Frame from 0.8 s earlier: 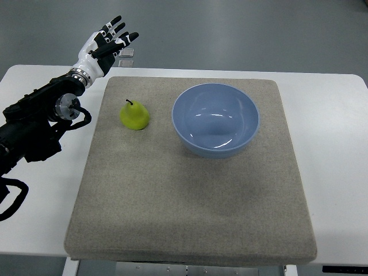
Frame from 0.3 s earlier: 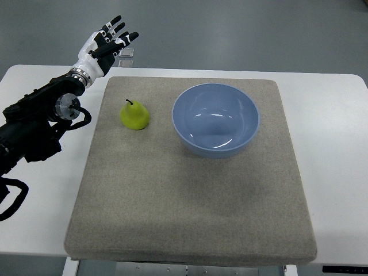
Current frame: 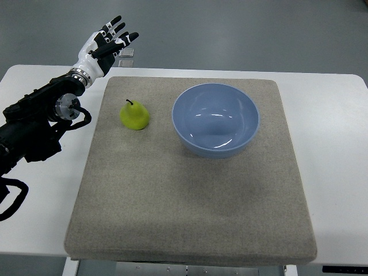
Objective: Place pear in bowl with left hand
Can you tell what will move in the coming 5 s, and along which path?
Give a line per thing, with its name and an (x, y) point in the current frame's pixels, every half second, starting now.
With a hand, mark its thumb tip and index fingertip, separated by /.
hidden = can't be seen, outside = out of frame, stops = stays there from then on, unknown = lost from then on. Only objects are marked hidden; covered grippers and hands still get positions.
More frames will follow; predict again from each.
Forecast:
black and white robot hand: (137, 34)/(120, 17) (138, 35)/(120, 17) (143, 39)/(126, 20) (147, 47)/(134, 23) (147, 73)/(147, 36) (134, 104)/(152, 65) (117, 110)/(147, 74) (122, 123)/(151, 91) (127, 130)/(153, 105) (131, 130)/(150, 113) (135, 127)/(152, 111)

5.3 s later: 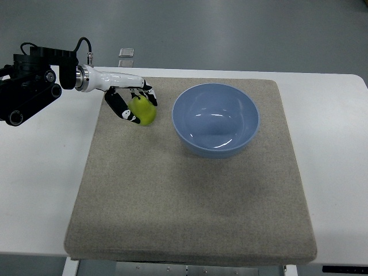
green pear: (141, 110) (157, 65) (187, 79) (207, 93) (212, 108) (216, 121) (215, 127) (214, 133) stops
black and white robot hand: (139, 122)/(156, 105) (155, 79)/(173, 58) (184, 93)/(204, 72) (203, 108)/(224, 87) (208, 122)/(228, 103) (211, 132)/(233, 112) (211, 127)/(239, 97) (210, 122)/(244, 82) (193, 93)/(214, 49) (175, 63)/(184, 15) (162, 59)/(156, 18)

